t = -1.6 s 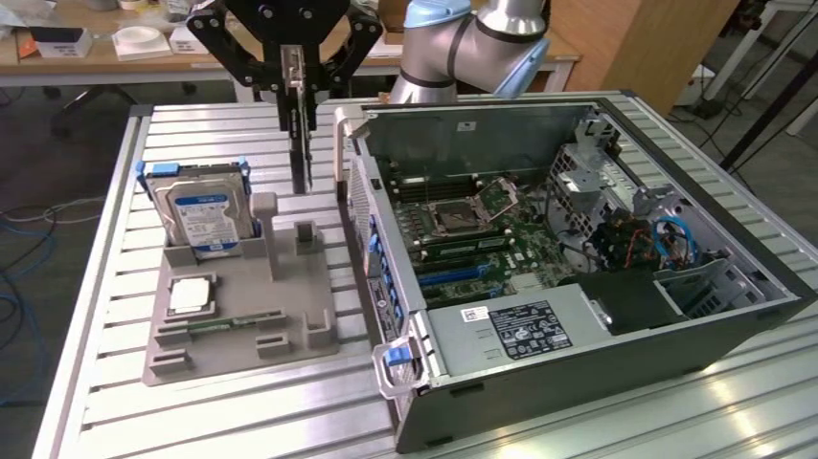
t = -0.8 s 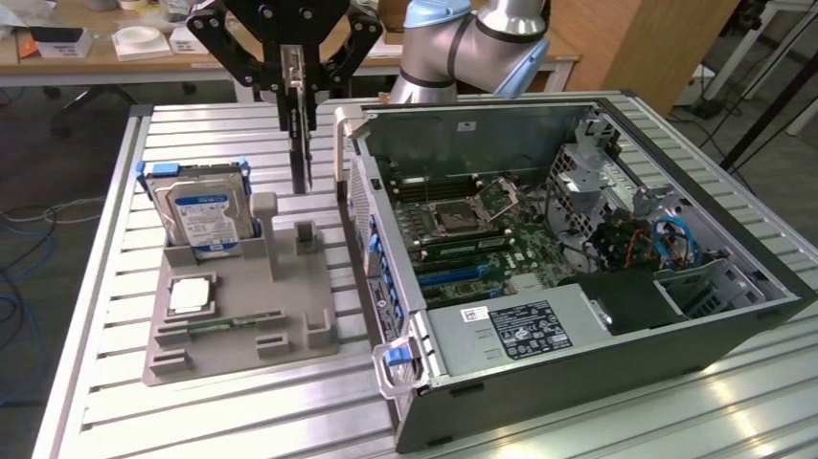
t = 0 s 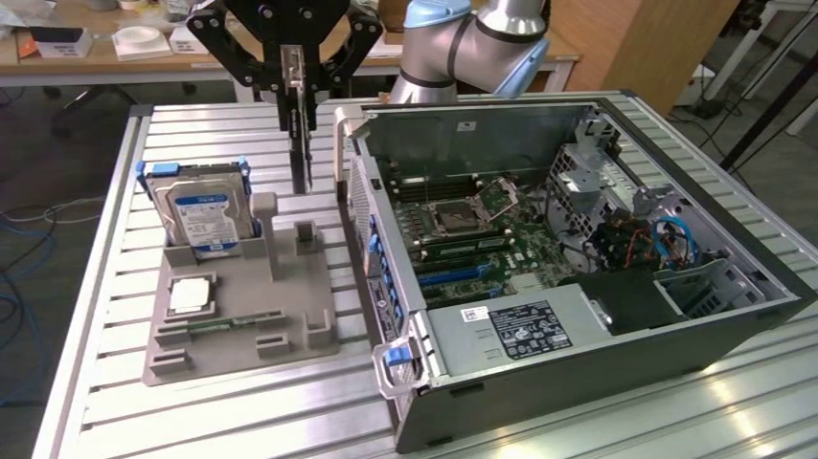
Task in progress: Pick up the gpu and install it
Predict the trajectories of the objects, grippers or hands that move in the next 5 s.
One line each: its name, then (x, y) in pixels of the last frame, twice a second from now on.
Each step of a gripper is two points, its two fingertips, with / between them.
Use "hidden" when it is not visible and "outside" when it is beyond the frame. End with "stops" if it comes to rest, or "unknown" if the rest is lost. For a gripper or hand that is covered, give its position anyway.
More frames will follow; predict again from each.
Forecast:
graphics card with black fan: (298, 129) (304, 128) (311, 128) (318, 128) (324, 127) (329, 126) (339, 126) (349, 125) (358, 124) (367, 124) (376, 123)
gripper: (307, 125)/(288, 125) (313, 125)/(293, 125) (320, 124)/(300, 124) (326, 124)/(307, 124) (331, 123)/(311, 124) (335, 123)/(316, 123) (342, 123)/(324, 123) (353, 122)/(334, 122) (362, 121)/(344, 122) (370, 121)/(352, 121) (380, 120)/(362, 120)

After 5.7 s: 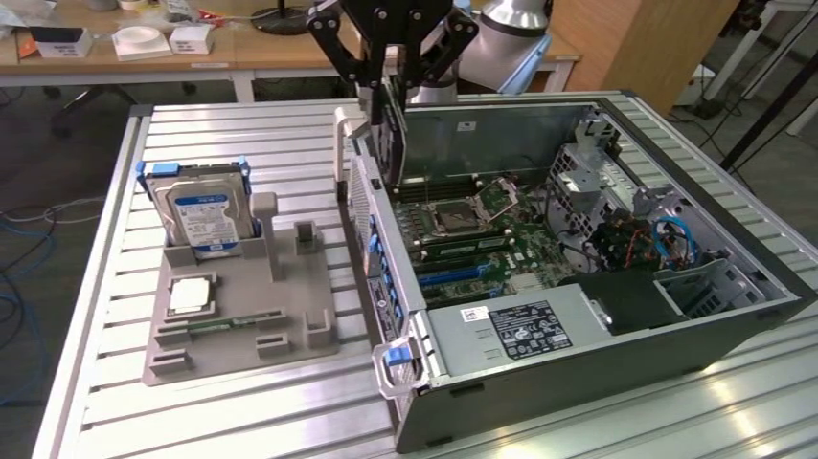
graphics card with black fan: (390, 122) (399, 122) (408, 121) (417, 120) (427, 119) (438, 119) (453, 118) (468, 117) (483, 116) (498, 115) (515, 114)
gripper: (392, 119)/(374, 120) (400, 119)/(382, 119) (409, 118)/(391, 118) (417, 117)/(400, 118) (428, 116)/(411, 117) (440, 115)/(424, 116) (453, 114)/(437, 115) (467, 113)/(451, 114) (483, 112)/(468, 113) (501, 111)/(486, 112) (519, 110)/(504, 111)

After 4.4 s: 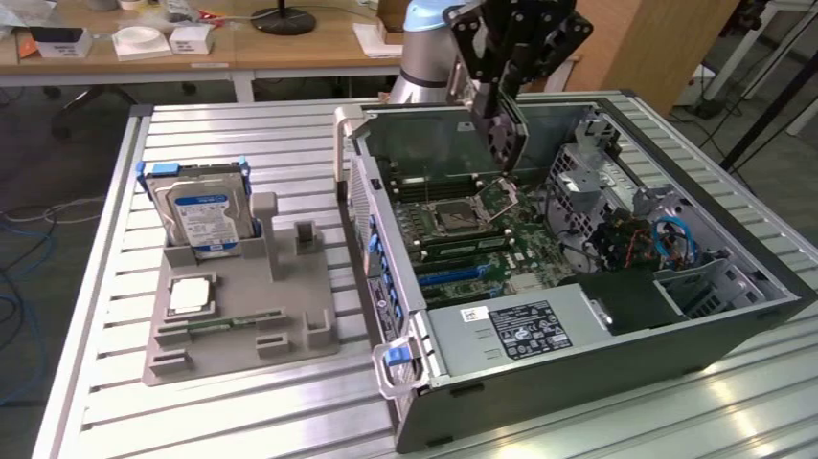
graphics card with black fan: (495, 115) (512, 114) (528, 113) (543, 112) (555, 111) stops
gripper: (497, 111)/(482, 112) (516, 110)/(501, 111) (533, 109)/(518, 110) (550, 108)/(536, 109) (566, 107)/(552, 108) stops

